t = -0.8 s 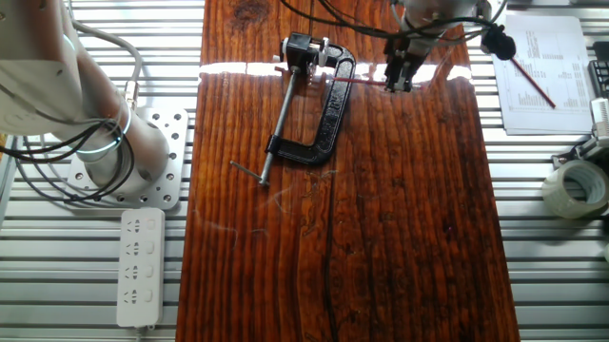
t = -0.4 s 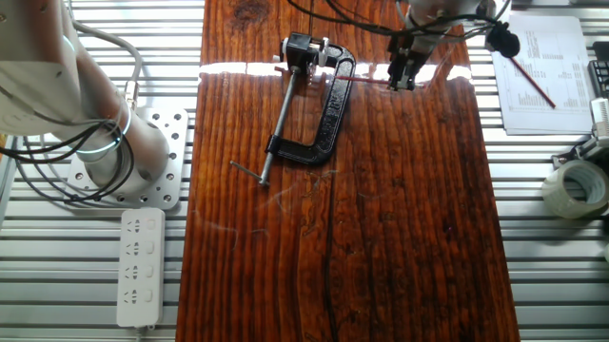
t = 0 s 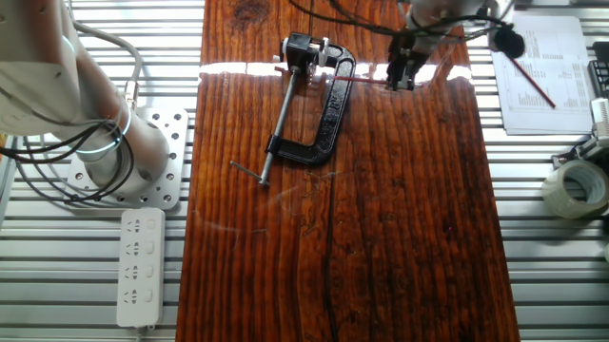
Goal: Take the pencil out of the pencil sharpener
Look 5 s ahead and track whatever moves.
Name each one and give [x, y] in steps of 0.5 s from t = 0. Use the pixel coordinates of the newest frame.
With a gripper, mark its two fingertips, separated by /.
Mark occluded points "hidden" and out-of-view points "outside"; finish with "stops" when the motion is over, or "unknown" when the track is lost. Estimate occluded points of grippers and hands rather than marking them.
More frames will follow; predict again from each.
red pencil: [378, 83] [382, 92] [392, 99] [398, 104] [400, 105] stops
gripper: [390, 87]/[390, 90] [393, 98]/[393, 100] [406, 106]/[406, 108] [409, 110]/[408, 112] [412, 112]/[412, 114] [411, 112]/[411, 114] [410, 113]/[410, 115] [410, 113]/[410, 115] [411, 113]/[410, 115] [412, 109]/[411, 117] [415, 108]/[414, 116]

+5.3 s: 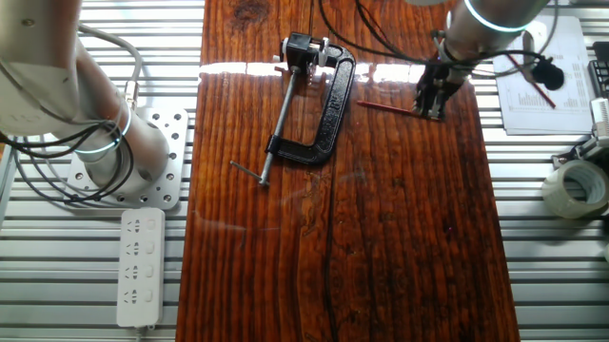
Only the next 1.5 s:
gripper: [416, 114]/[416, 115] [412, 126]/[412, 126] [403, 140]/[403, 140] [404, 140]/[404, 140]

